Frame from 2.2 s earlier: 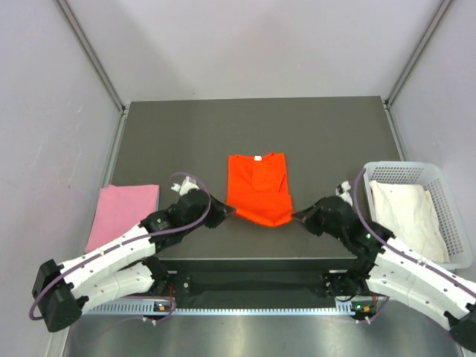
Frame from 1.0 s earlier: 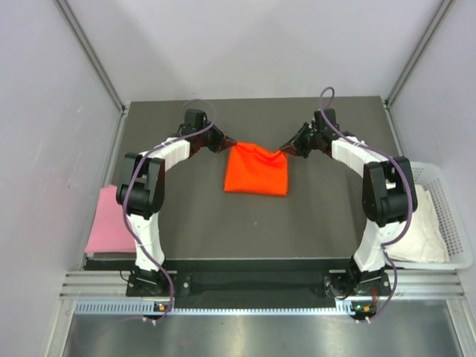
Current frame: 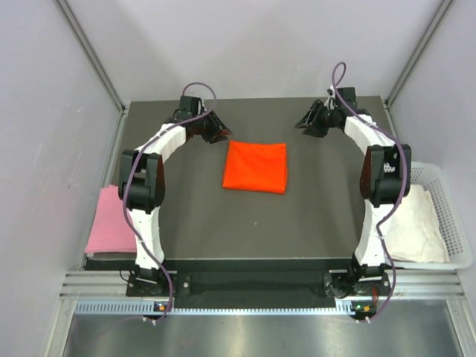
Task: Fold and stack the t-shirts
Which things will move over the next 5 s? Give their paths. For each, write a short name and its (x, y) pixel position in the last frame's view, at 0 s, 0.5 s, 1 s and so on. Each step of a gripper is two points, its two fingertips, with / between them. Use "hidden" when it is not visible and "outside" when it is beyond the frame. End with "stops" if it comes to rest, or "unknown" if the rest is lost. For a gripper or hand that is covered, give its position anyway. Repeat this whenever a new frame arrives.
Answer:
robot's left gripper: (228, 138)/(232, 134) (244, 146)/(245, 143) (238, 149)/(239, 147) (233, 134)/(235, 131) (243, 148)/(244, 146) (233, 142)/(236, 139) (252, 169)/(254, 166) (230, 186)/(232, 183) (231, 171)/(233, 168) (210, 159)/(215, 155) (194, 190)/(202, 183)
robot's right gripper: (294, 128)/(301, 133) (255, 159)/(256, 160) (282, 146)/(283, 148) (290, 136)/(291, 138) (256, 152)/(257, 154) (288, 143)/(290, 146) (256, 171)/(258, 174) (275, 192)/(276, 194) (291, 174)/(295, 177) (263, 175)/(273, 172) (250, 192)/(257, 176)

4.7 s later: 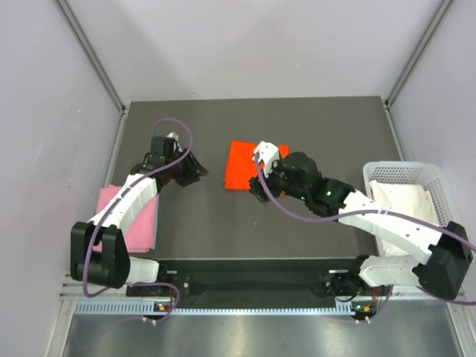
orange t-shirt: (257, 167) (257, 167) (257, 167) (257, 167) (257, 168) (258, 168) (259, 167) (260, 167) (259, 167) (257, 167) (235, 167)
robot's left gripper: (200, 178)/(207, 173) (189, 195)/(197, 187) (179, 195)/(187, 187) (188, 199)/(196, 191) (194, 195)/(202, 184) (203, 183)/(210, 170) (220, 181)/(226, 168) (229, 175)/(235, 162) (235, 170)/(240, 158) (239, 163)/(241, 157) (230, 163)/(230, 163)
robot's right gripper: (251, 187)/(264, 171) (245, 204)/(245, 188) (244, 198)/(243, 191) (245, 185)/(244, 184) (244, 185)/(244, 185) (247, 183)/(247, 183) (250, 181)/(250, 181) (252, 178)/(252, 178) (252, 175)/(252, 175) (252, 175)/(252, 175) (261, 187)/(273, 163)

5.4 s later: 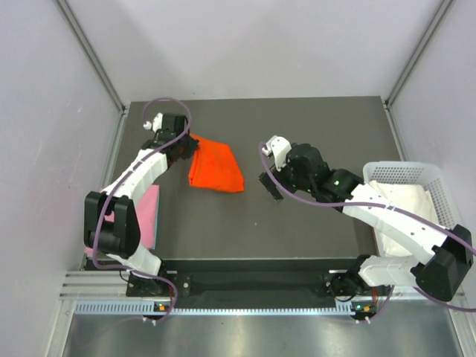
orange t-shirt: (215, 166) (179, 162) (150, 165) (133, 165) (130, 164) (130, 172) (127, 179) (129, 190) (127, 205) (123, 212) (123, 212)
robot's left gripper: (197, 147)/(197, 147) (158, 134)/(158, 134) (127, 147)/(127, 147) (109, 146)/(109, 146) (105, 142)/(105, 142) (104, 156)/(104, 156) (97, 168)/(97, 168) (96, 189)/(96, 189) (85, 227)/(92, 200) (175, 186)/(192, 167) (214, 210)/(216, 202)
robot's right gripper: (268, 188)/(288, 168) (270, 191)/(291, 172) (270, 191)/(290, 172) (267, 193)/(288, 174) (266, 196)/(287, 178) (266, 197)/(287, 179) (265, 199)/(286, 181) (262, 203)/(282, 184) (261, 206)/(279, 187) (262, 215)/(283, 205) (277, 220)/(286, 224)

